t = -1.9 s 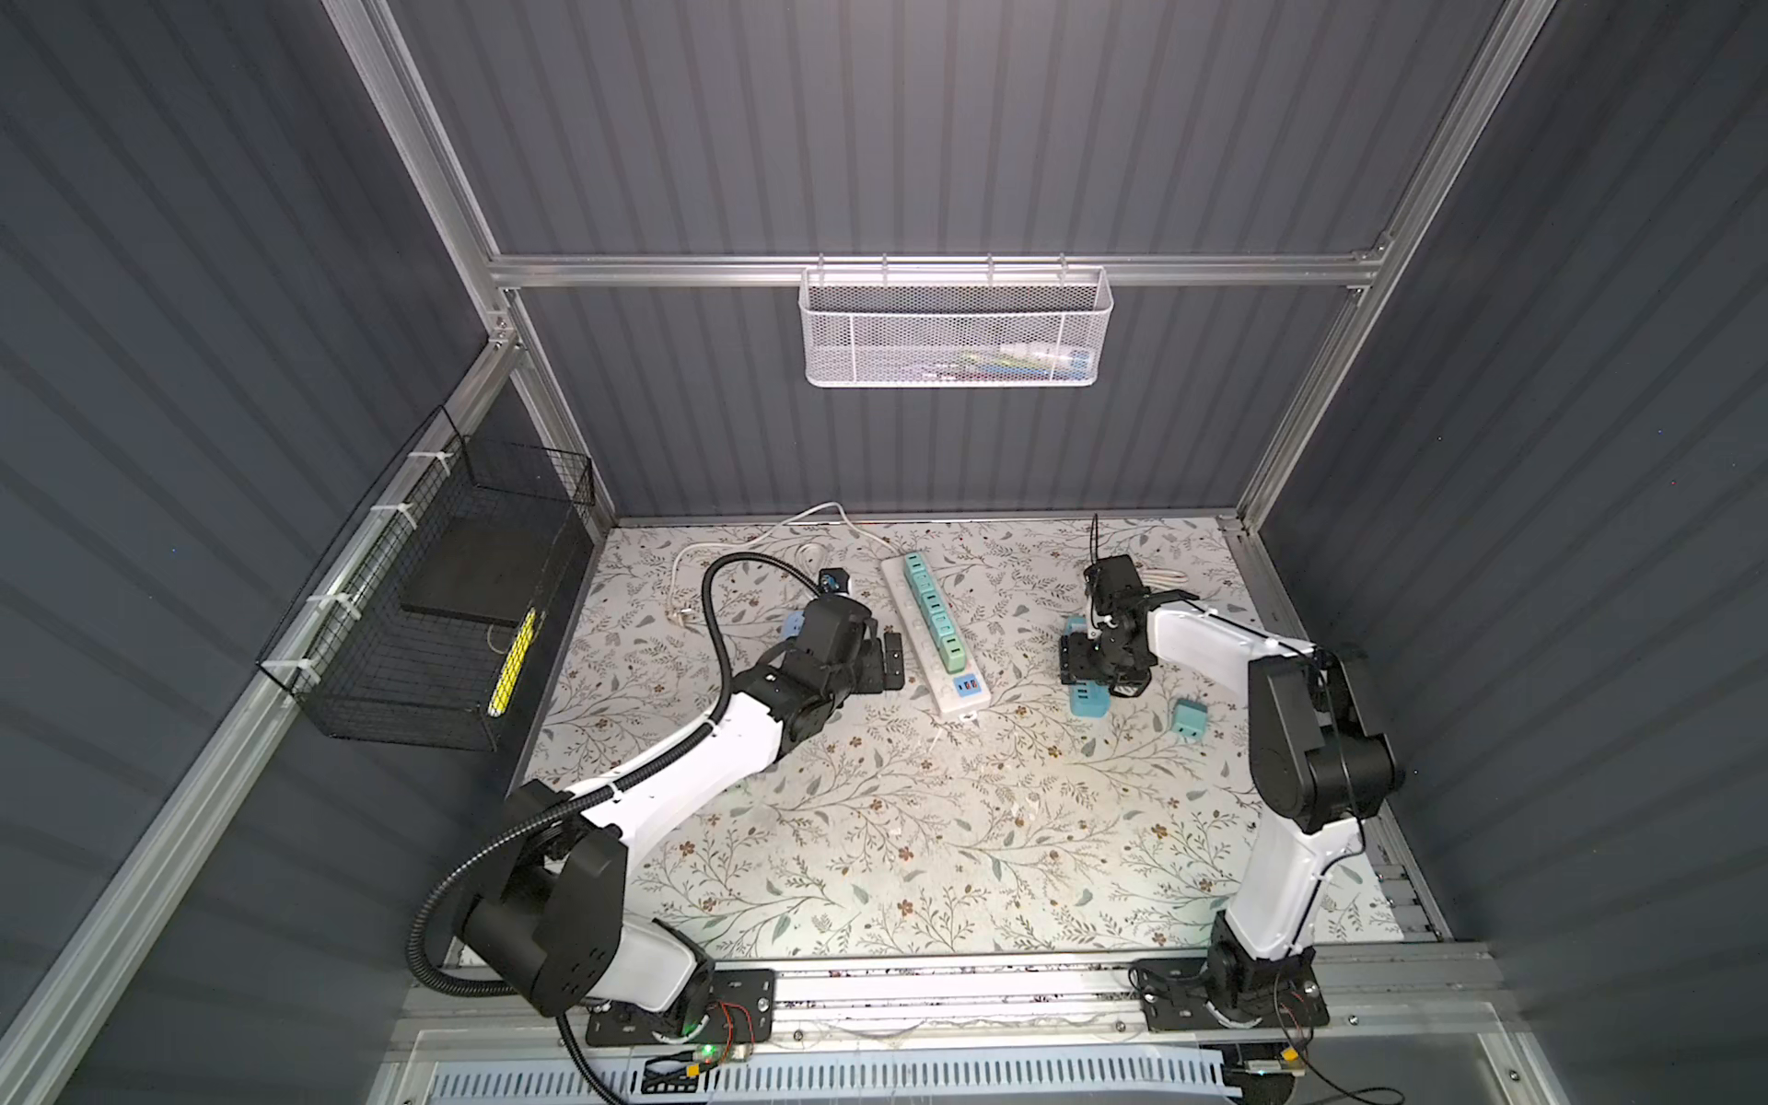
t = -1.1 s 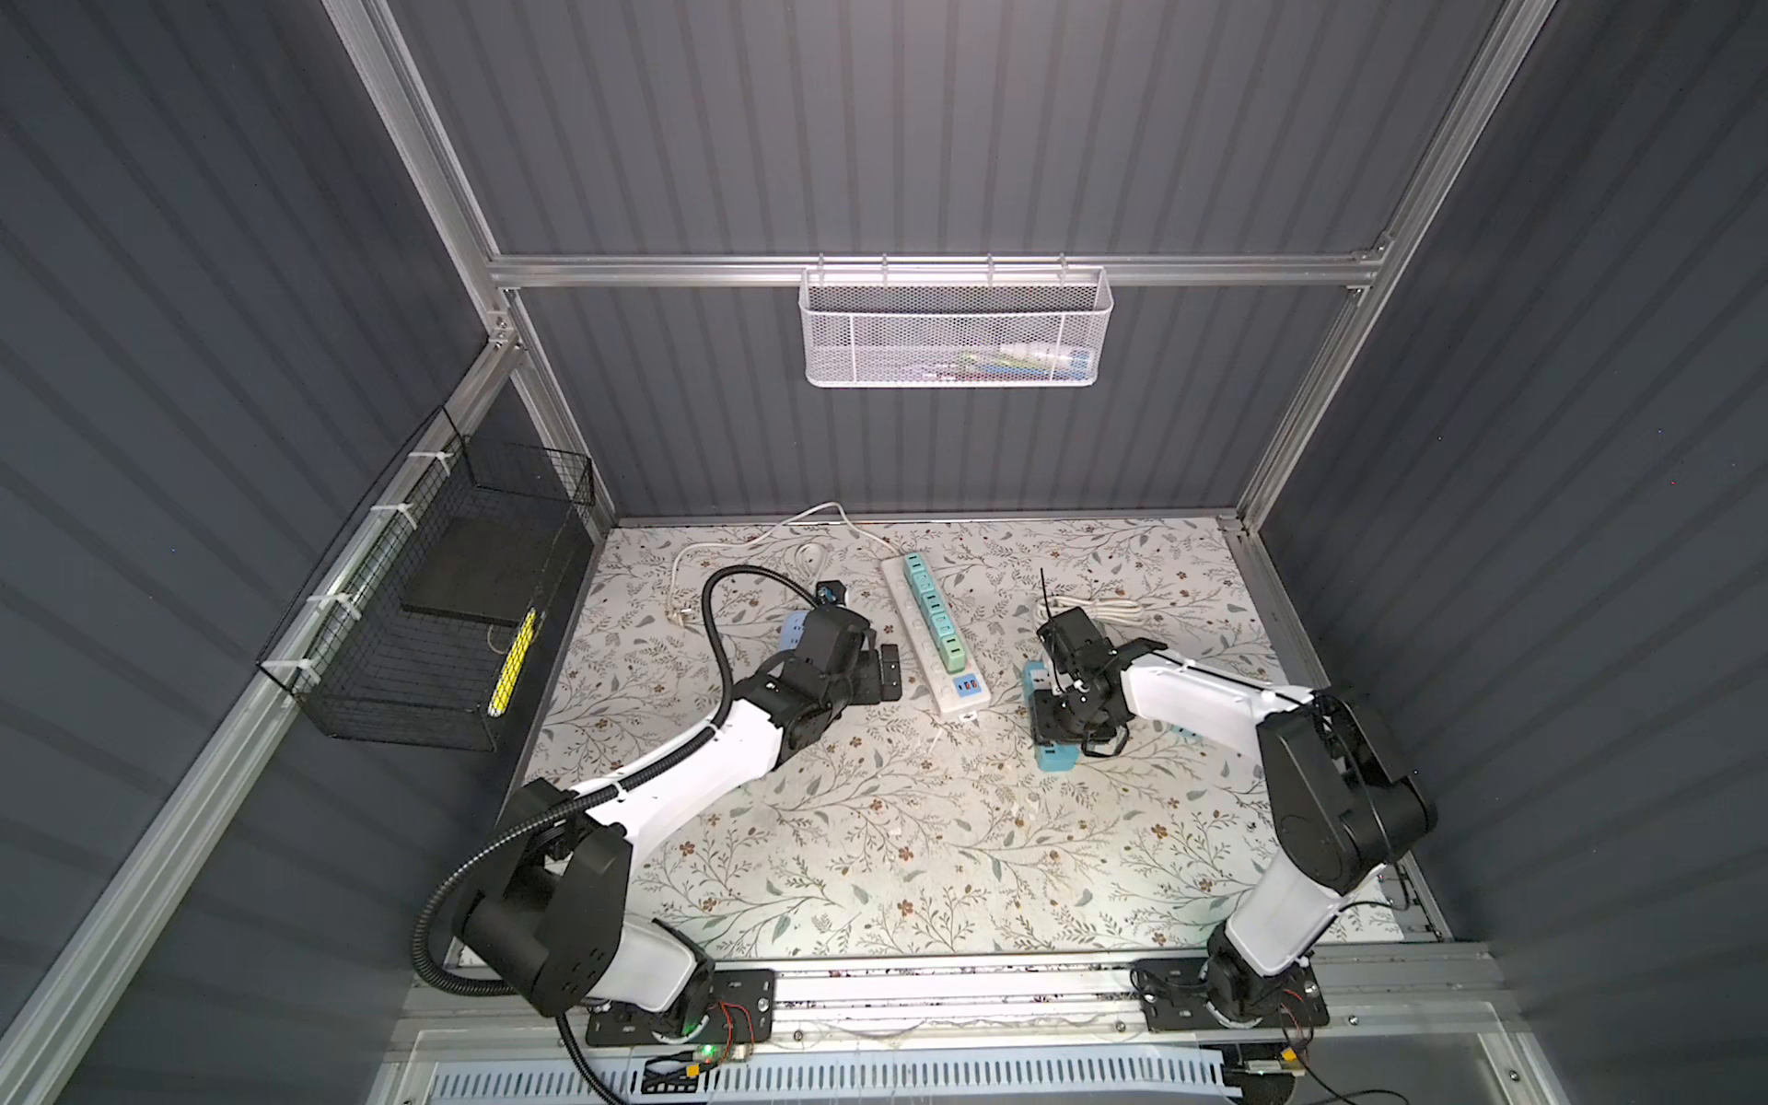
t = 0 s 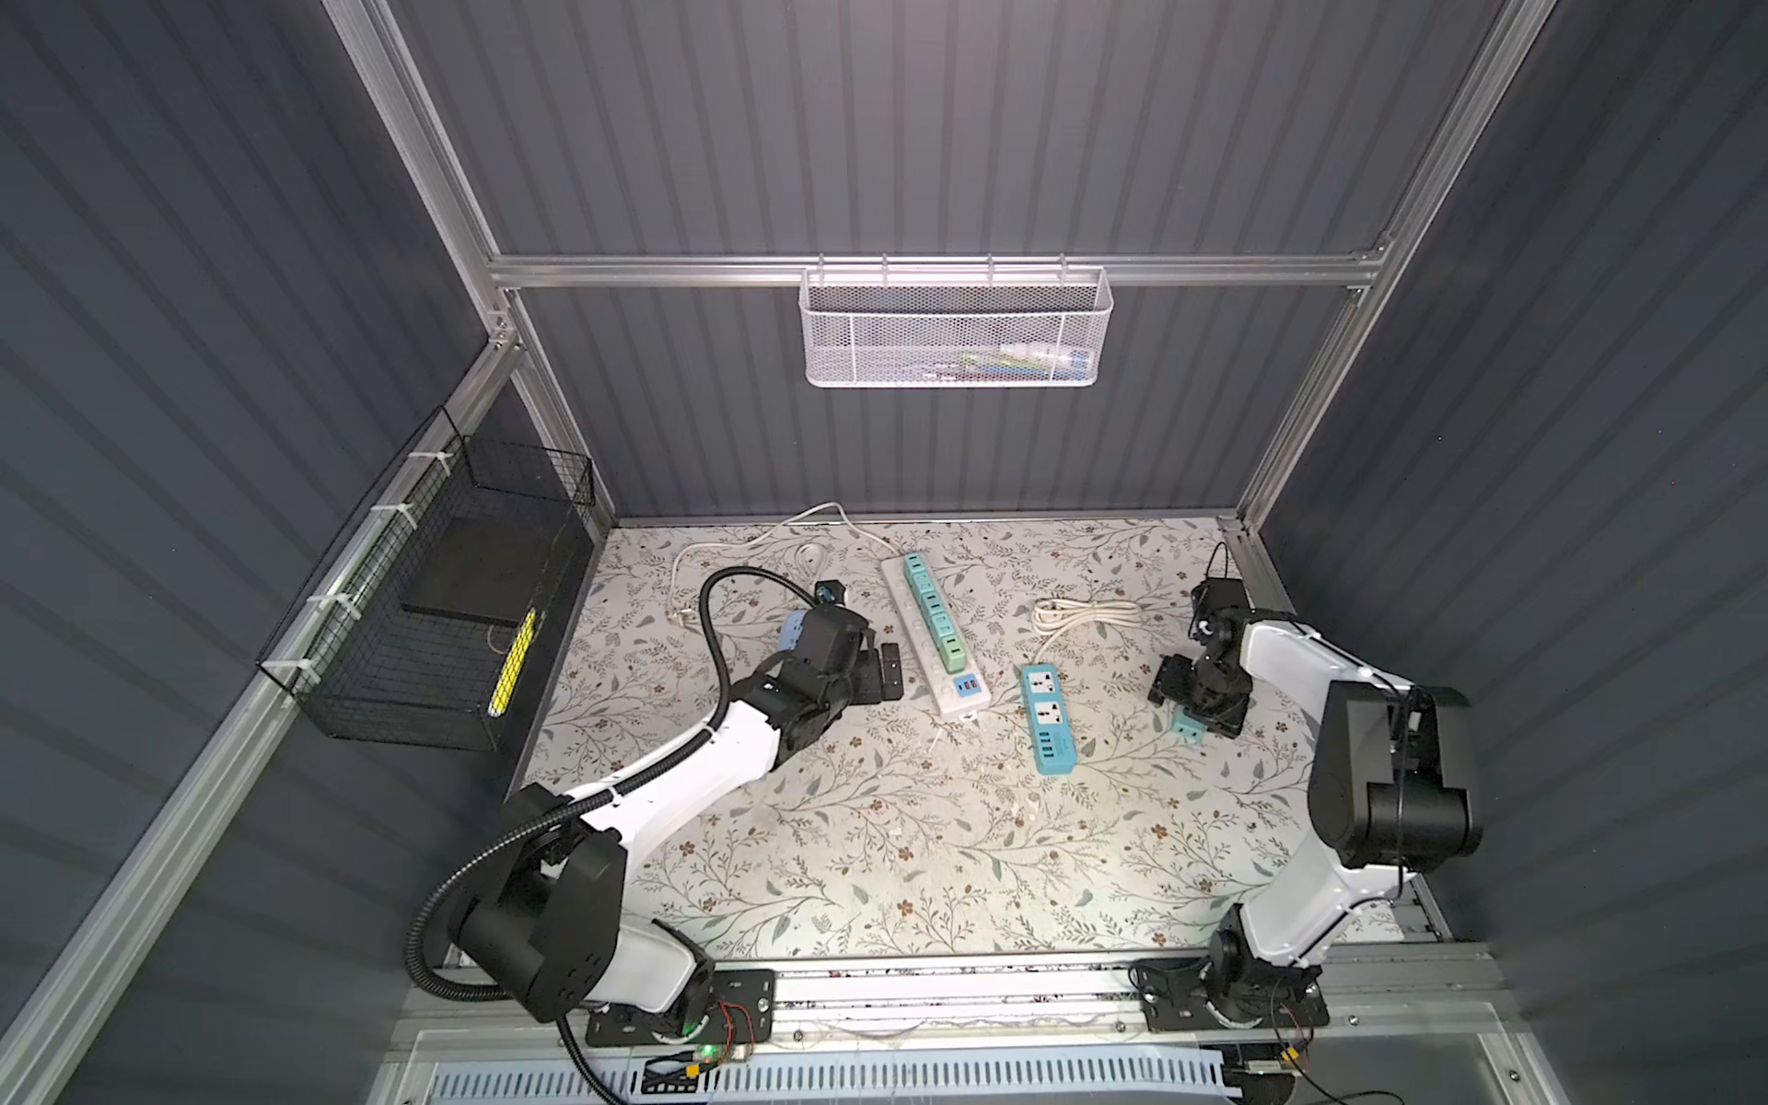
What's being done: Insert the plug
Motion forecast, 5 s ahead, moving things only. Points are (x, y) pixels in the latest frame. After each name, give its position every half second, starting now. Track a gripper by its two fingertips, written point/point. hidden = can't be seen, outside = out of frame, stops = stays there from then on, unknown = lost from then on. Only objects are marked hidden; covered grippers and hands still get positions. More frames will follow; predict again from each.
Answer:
teal plug cube: (1188, 718) (1185, 721) hidden hidden hidden (937, 776) (937, 776) (937, 776) (937, 776) hidden hidden
robot's left gripper: (829, 662)/(896, 658) (827, 662)/(894, 657) (797, 649)/(867, 640) (746, 665)/(813, 639) (749, 669)/(816, 643) (762, 671)/(828, 648) (880, 677)/(937, 693) (917, 752)/(954, 781) (921, 763)/(951, 785) stops
robot's right gripper: (1158, 705)/(1208, 728) (1172, 718)/(1201, 730) (1052, 699)/(1081, 698) (921, 803)/(944, 784) (928, 819)/(961, 791) (967, 765)/(1005, 747) (1015, 668)/(1052, 666) (1030, 666)/(1066, 667) stops

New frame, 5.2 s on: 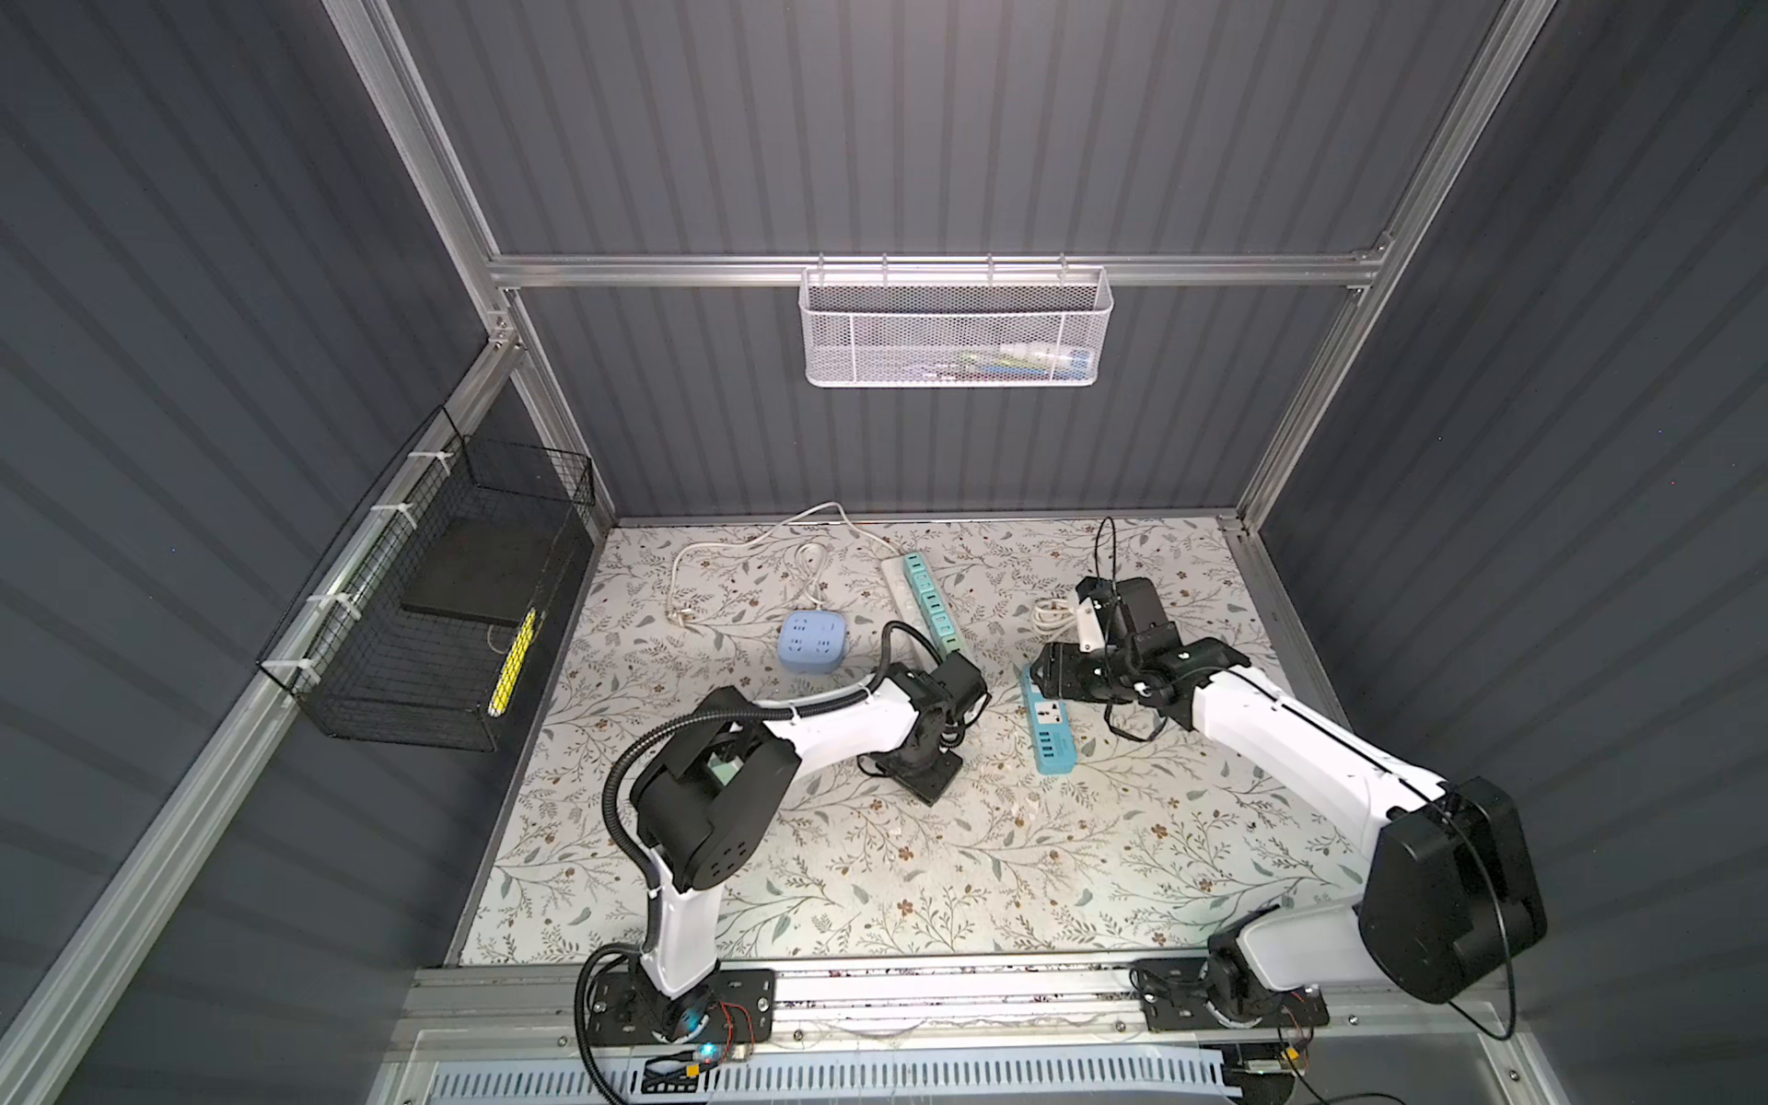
teal plug cube: hidden hidden hidden (962, 689) (964, 681) (965, 680) (981, 675) (1019, 663) (1044, 655) hidden hidden
robot's left gripper: (909, 777)/(935, 796) (913, 773)/(939, 793) (917, 761)/(940, 779) (950, 681)/(975, 699) (949, 677)/(974, 696) (950, 679)/(974, 699) (919, 655)/(977, 692) (834, 636)/(911, 657) (796, 647)/(876, 663) (822, 619)/(899, 642) (848, 630)/(921, 650)
robot's right gripper: (1032, 672)/(1072, 676) (1030, 672)/(1070, 676) (1024, 672)/(1059, 676) (987, 657)/(1014, 660) (952, 658)/(973, 660) (951, 669)/(964, 668) (973, 651)/(988, 650) (1011, 646)/(1028, 644) (1055, 642)/(1074, 639) (1056, 639)/(1074, 636) (1046, 658)/(1063, 655)

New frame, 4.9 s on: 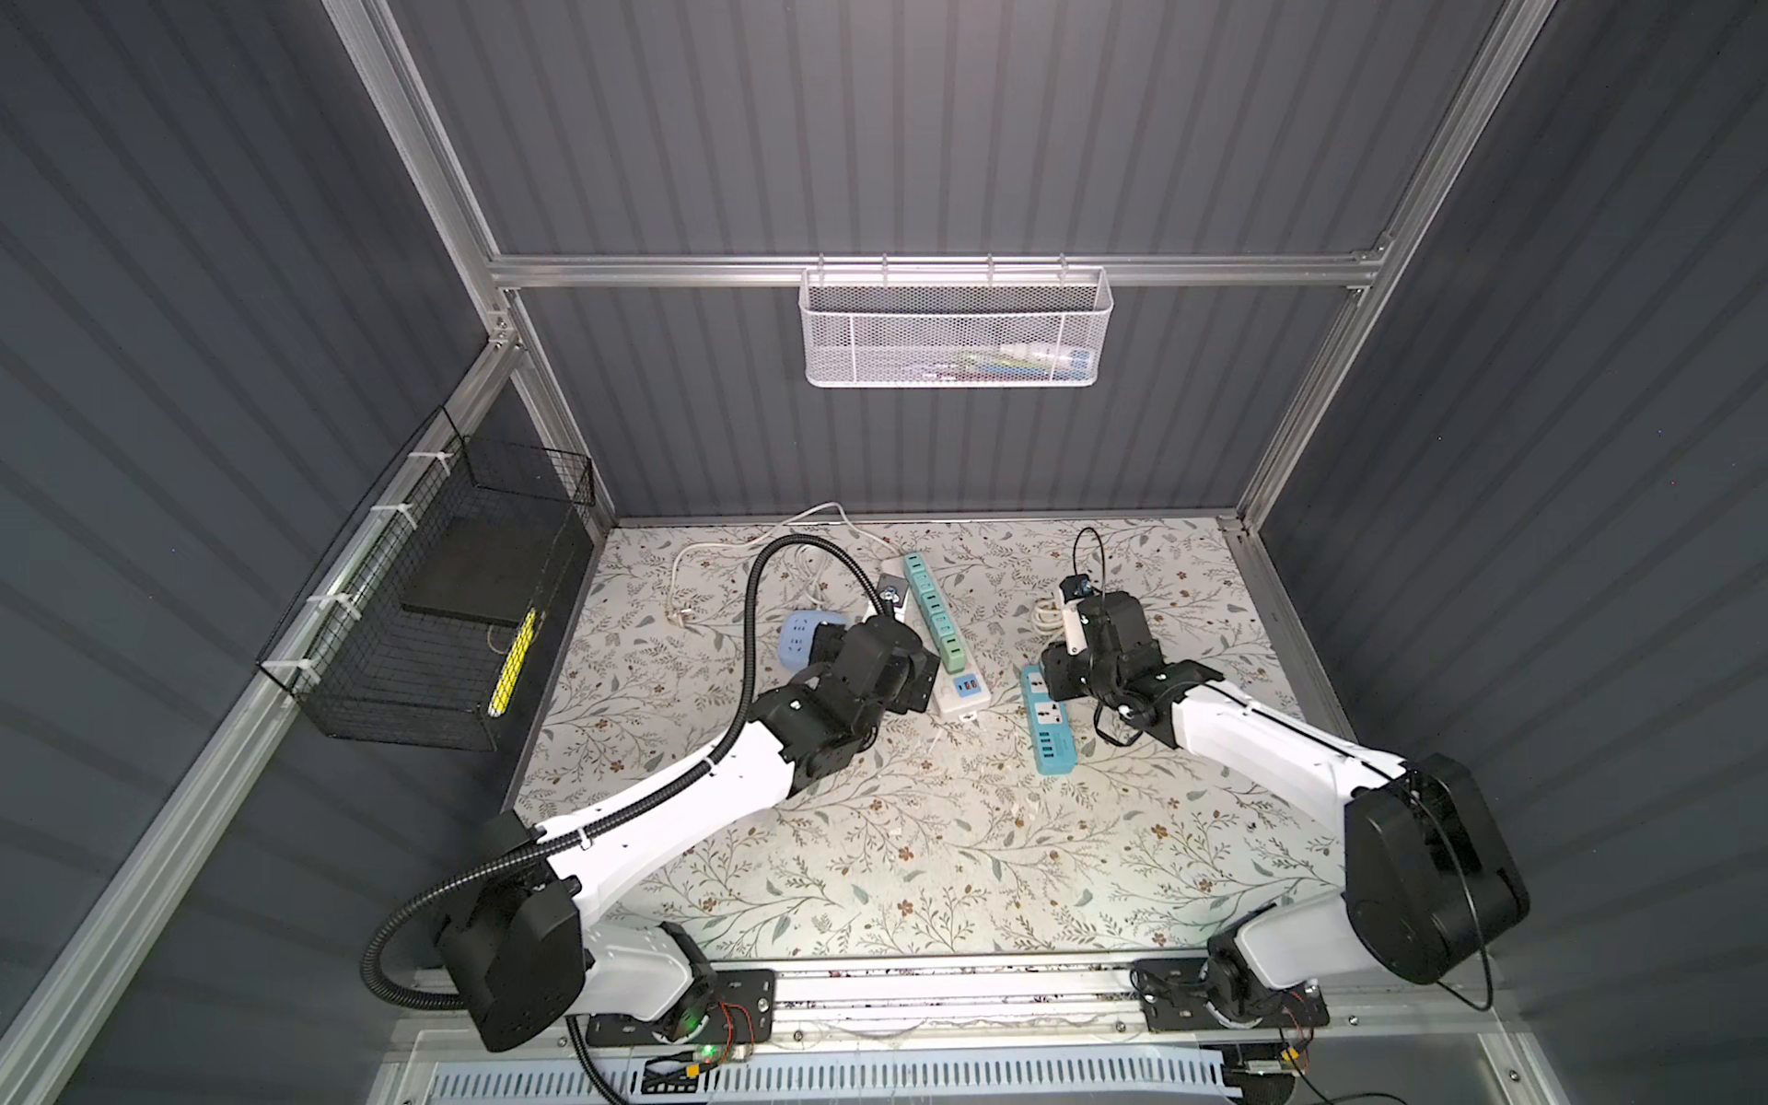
robot's left gripper: (845, 630)/(919, 651) (853, 633)/(926, 653) (853, 634)/(926, 654) (853, 637)/(925, 656) (849, 645)/(921, 664) (844, 651)/(916, 669) (842, 650)/(915, 668) (839, 650)/(911, 668) (832, 649)/(904, 665) (770, 663)/(843, 659) (736, 720)/(798, 711)
robot's right gripper: (1045, 657)/(1063, 654) (1047, 661)/(1065, 658) (1045, 655)/(1062, 653) (1041, 660)/(1059, 658) (1026, 664)/(1044, 662) (1018, 664)/(1036, 662) (1010, 686)/(1038, 683) (1016, 669)/(1053, 667) (1029, 666)/(1064, 666) (1033, 659)/(1073, 659) (1043, 648)/(1086, 649)

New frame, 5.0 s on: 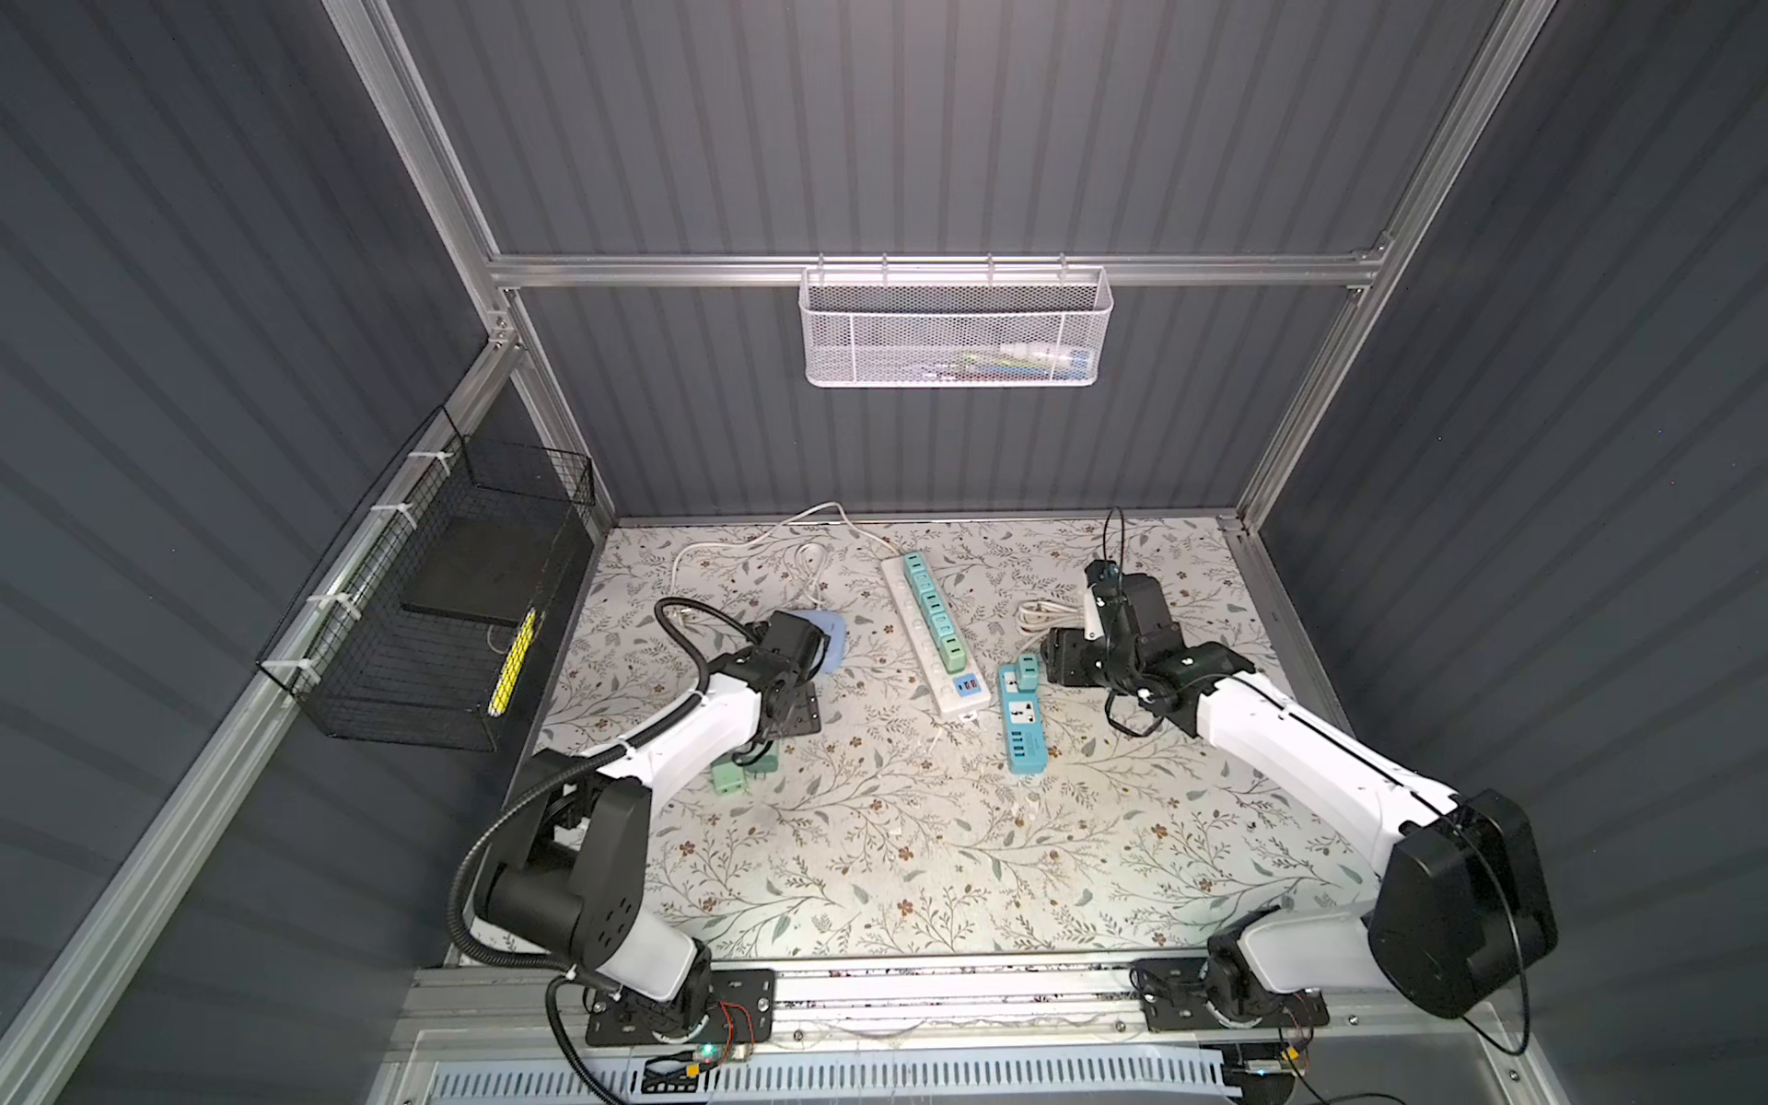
green plug cube: (760, 757) (760, 757) (760, 757) (785, 757) (809, 757) hidden hidden hidden hidden (945, 679) (952, 672)
robot's left gripper: (738, 724)/(798, 716) (744, 740)/(796, 734) (751, 753)/(789, 748) (772, 752)/(801, 749) (807, 750)/(835, 751) (860, 756)/(888, 763) (856, 764)/(898, 776) (856, 769)/(888, 779) (869, 737)/(896, 747) (922, 664)/(948, 680) (934, 658)/(958, 678)
robot's right gripper: (1043, 648)/(1086, 650) (1038, 655)/(1080, 656) (1038, 655)/(1079, 656) (1035, 654)/(1075, 655) (1035, 654)/(1075, 655) (1036, 655)/(1077, 656) (1036, 657)/(1078, 656) (1035, 656)/(1076, 656) (1036, 657)/(1077, 657) (1003, 638)/(1022, 638) (954, 647)/(975, 646)

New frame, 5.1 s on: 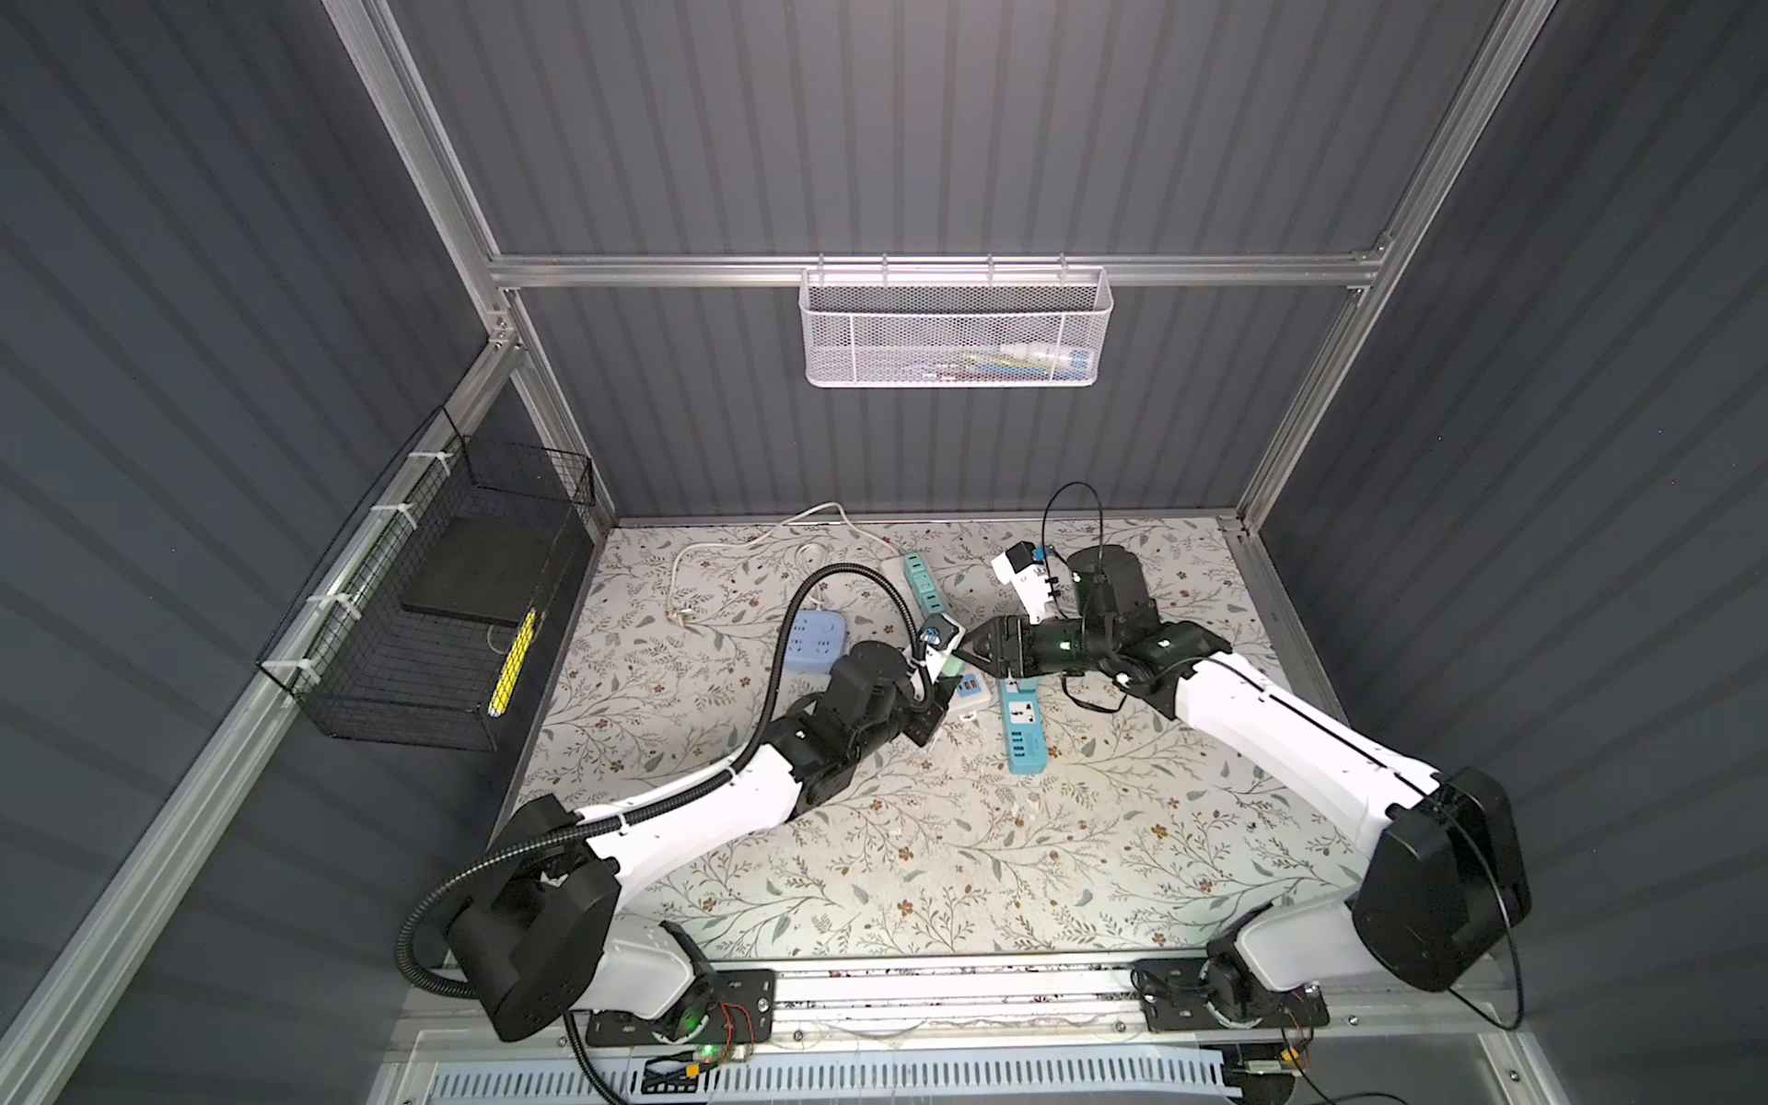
green plug cube: (953, 671) (956, 669) (966, 645) (1034, 690) hidden hidden hidden hidden hidden hidden (1036, 707)
robot's left gripper: (934, 658)/(958, 678) (938, 659)/(962, 679) (889, 634)/(954, 669) (787, 667)/(858, 656) stops
robot's right gripper: (953, 649)/(973, 648) (944, 654)/(955, 653) (961, 641)/(974, 639) (1033, 690)/(1050, 688) (1035, 692)/(1053, 691) (1032, 693)/(1050, 693) (1022, 693)/(1040, 693) (1032, 699)/(1050, 699) (1031, 705)/(1050, 705) (1025, 700)/(1044, 699) (1009, 676)/(1054, 675)

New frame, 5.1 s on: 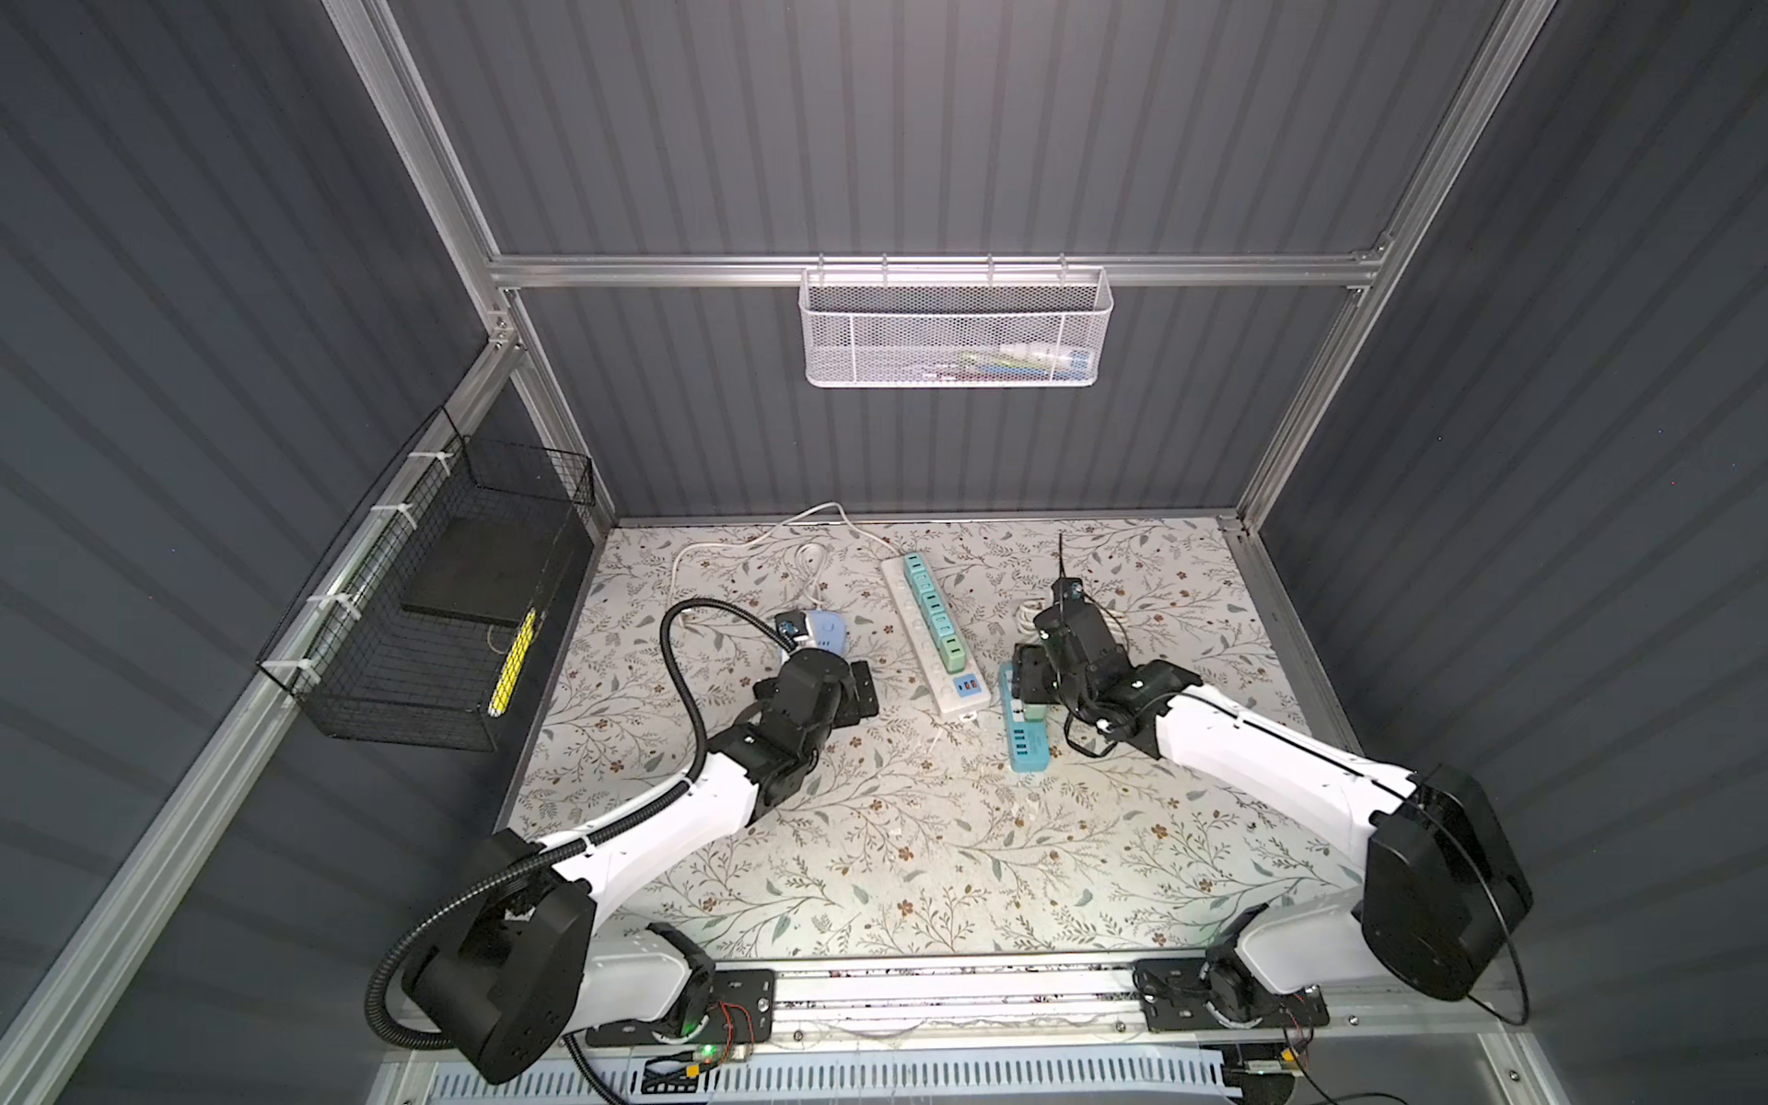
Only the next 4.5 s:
blue power strip: (1025, 715) (1024, 715) (1023, 714) (1022, 713) (1022, 713) (1033, 688) (1064, 655) stops
teal plug cube: hidden hidden hidden (1028, 666) hidden (1028, 646) (1061, 616) stops
robot's left gripper: (793, 679)/(861, 666) (793, 677)/(861, 664) (793, 676)/(861, 663) (789, 674)/(857, 660) (779, 657)/(849, 643) (774, 651)/(845, 637) (751, 634)/(817, 614) (768, 609)/(831, 597) (784, 606)/(843, 604) (806, 626)/(854, 628)
robot's right gripper: (1015, 660)/(1062, 661) (1037, 694)/(1082, 696) (1034, 690)/(1075, 693) (1012, 707)/(1068, 706) (1005, 743)/(1050, 739) (1024, 709)/(1057, 707) (1048, 674)/(1086, 676) (1046, 645)/(1104, 647) stops

